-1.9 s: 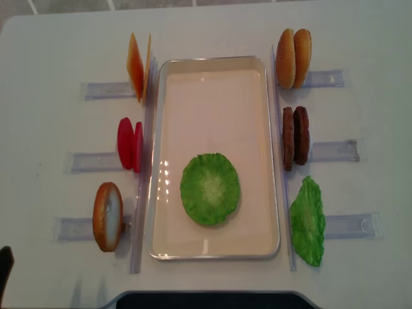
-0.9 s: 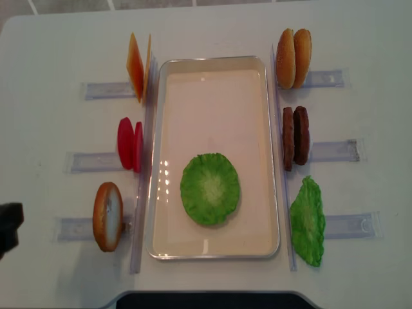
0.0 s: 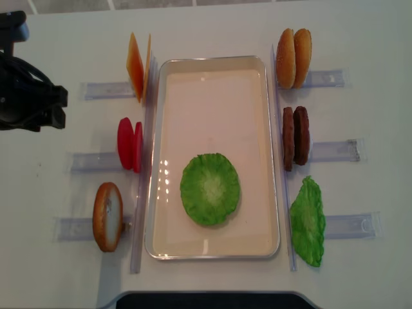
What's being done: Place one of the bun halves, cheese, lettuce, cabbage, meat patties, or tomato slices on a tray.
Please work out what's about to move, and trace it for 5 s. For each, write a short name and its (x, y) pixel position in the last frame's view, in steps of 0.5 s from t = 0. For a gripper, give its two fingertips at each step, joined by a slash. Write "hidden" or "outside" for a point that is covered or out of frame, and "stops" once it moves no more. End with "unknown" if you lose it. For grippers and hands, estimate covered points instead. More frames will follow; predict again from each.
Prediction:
red tomato slice: (138, 147) (138, 147) (138, 147) (138, 147) (138, 147) (138, 147) (138, 147) (137, 147) (136, 146) (131, 110) (121, 114)
black robot gripper: (62, 127)/(37, 130) (90, 126)/(66, 128) (142, 134)/(119, 134) (145, 139)/(121, 139) (149, 146)/(125, 144) (152, 147)/(128, 145) (151, 151)/(130, 149) (148, 153)/(131, 150) (140, 150)/(134, 149) (132, 113)/(127, 111) (120, 120)/(116, 118)

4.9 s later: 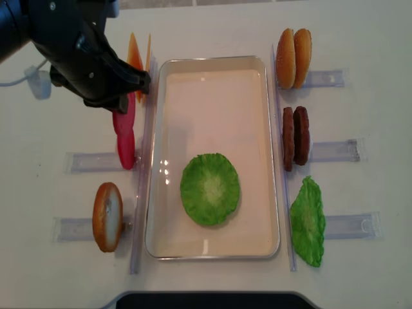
red tomato slice: (124, 106) (104, 156) (98, 165) (180, 133) (211, 123) (208, 166) (201, 179) (217, 182) (215, 182) (212, 183) (209, 183)
black robot gripper: (124, 113)/(119, 110) (104, 162)/(100, 160) (100, 160)/(96, 163) (178, 132)/(175, 136) (209, 123)/(206, 127) (203, 166)/(200, 169) (196, 178)/(194, 181) (214, 181)/(210, 185) (213, 180)/(209, 184) (213, 178)/(206, 186) (213, 176)/(203, 188)

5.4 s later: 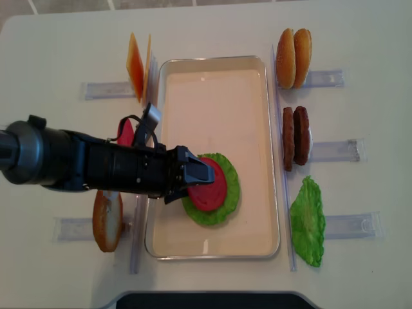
black robot gripper: (213, 174)/(200, 189) (207, 174)/(194, 188) (200, 174)/(188, 188) (195, 169)/(183, 180) (177, 143)/(160, 149) (123, 85)/(100, 84) outside outside outside outside outside

